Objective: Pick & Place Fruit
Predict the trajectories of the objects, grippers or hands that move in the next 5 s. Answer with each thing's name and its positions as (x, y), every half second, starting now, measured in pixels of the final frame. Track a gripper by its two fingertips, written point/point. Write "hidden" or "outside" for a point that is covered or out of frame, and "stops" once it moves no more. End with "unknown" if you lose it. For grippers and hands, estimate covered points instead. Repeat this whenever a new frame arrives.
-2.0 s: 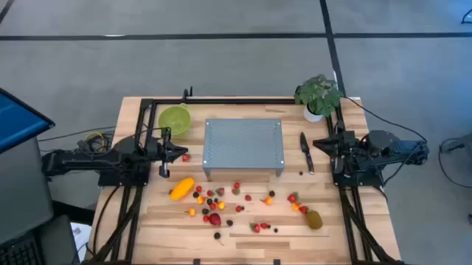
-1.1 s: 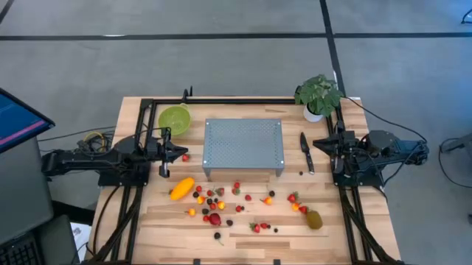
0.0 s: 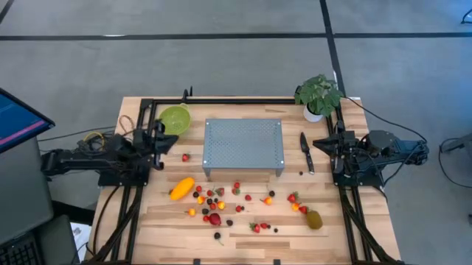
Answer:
green colander: (175, 121) (175, 121) (175, 121) (175, 121) (175, 121) (175, 121) (175, 121) (175, 121) (175, 120) (175, 119) (186, 121)
robot's left gripper: (179, 136)/(179, 137) (195, 122)/(195, 123) (186, 104)/(187, 104) (179, 117)/(180, 119) (178, 121)/(185, 127) (181, 129)/(186, 134) (181, 128)/(185, 133) (181, 130)/(185, 135) (180, 132)/(184, 136) (182, 133)/(182, 134) (188, 119)/(188, 119)

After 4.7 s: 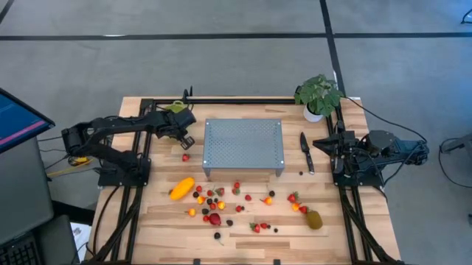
green colander: (175, 119) (193, 122) (212, 126) (226, 129) (225, 134) stops
robot's left gripper: (182, 130)/(182, 131) (195, 117)/(195, 117) (211, 142)/(211, 143) (222, 146)/(222, 147) (219, 152)/(219, 153) (218, 156)/(218, 156) (220, 153)/(220, 154) (220, 145)/(219, 152) (197, 136)/(198, 146) (182, 149)/(184, 156) (183, 141)/(188, 149)

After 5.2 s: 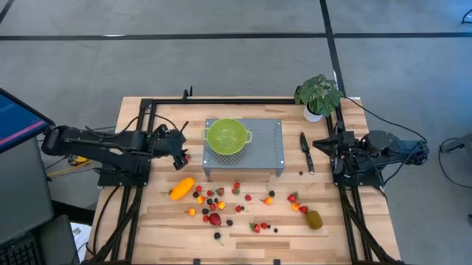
robot's left gripper: (180, 139)/(187, 149) (178, 138)/(185, 147) (177, 142)/(185, 150) (180, 146)/(187, 154) (181, 150)/(188, 158) (184, 154)/(190, 162) (186, 156)/(190, 161) (186, 155)/(190, 160) (186, 154)/(189, 159) (188, 142)/(192, 147) (197, 130)/(198, 136)

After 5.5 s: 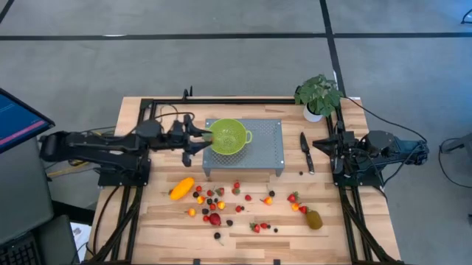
red strawberry: (209, 138) (215, 139) (225, 143) stops
robot's left gripper: (214, 134)/(214, 142) (219, 136)/(220, 144) (220, 136)/(221, 146) (210, 136)/(210, 151) (197, 159)/(196, 176) (188, 169)/(188, 183) (189, 159)/(191, 172) stops
robot's right gripper: (312, 144)/(312, 143) (312, 144)/(312, 143) (312, 144)/(312, 143) (312, 144)/(312, 143) (312, 144)/(312, 143) (312, 144)/(312, 143) (312, 144)/(312, 143) (313, 141)/(313, 140) (320, 133)/(320, 131) (296, 144)/(296, 143) (294, 160)/(294, 160)

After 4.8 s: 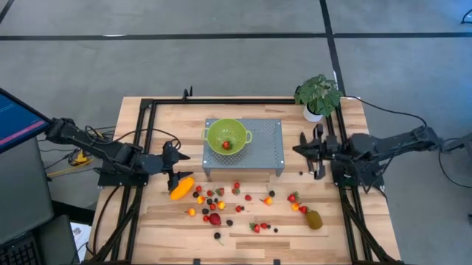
robot's right gripper: (292, 150)/(292, 150) (292, 174)/(292, 174) (284, 190)/(284, 190) (281, 199)/(281, 199) (292, 196)/(292, 195) (287, 197)/(293, 187) (286, 198)/(293, 187) (289, 201)/(296, 190) (287, 202)/(293, 192) (287, 201)/(292, 194) (287, 198)/(289, 194)

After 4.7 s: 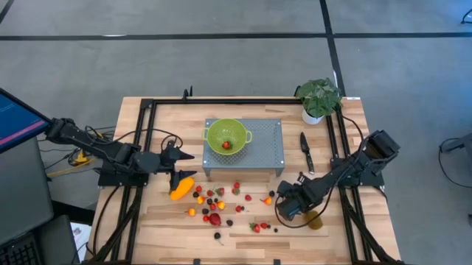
red strawberry: hidden hidden hidden hidden (284, 177) (284, 177) (282, 176) hidden hidden (286, 187) (281, 186)
robot's right gripper: (287, 200)/(290, 195) (285, 195)/(287, 191) (282, 190)/(286, 183) (286, 190)/(291, 180) (287, 185)/(293, 177) (282, 181)/(287, 172) (277, 178)/(282, 170) (279, 178)/(282, 173) (282, 184)/(284, 179) (276, 188)/(276, 182) (267, 164)/(267, 161)

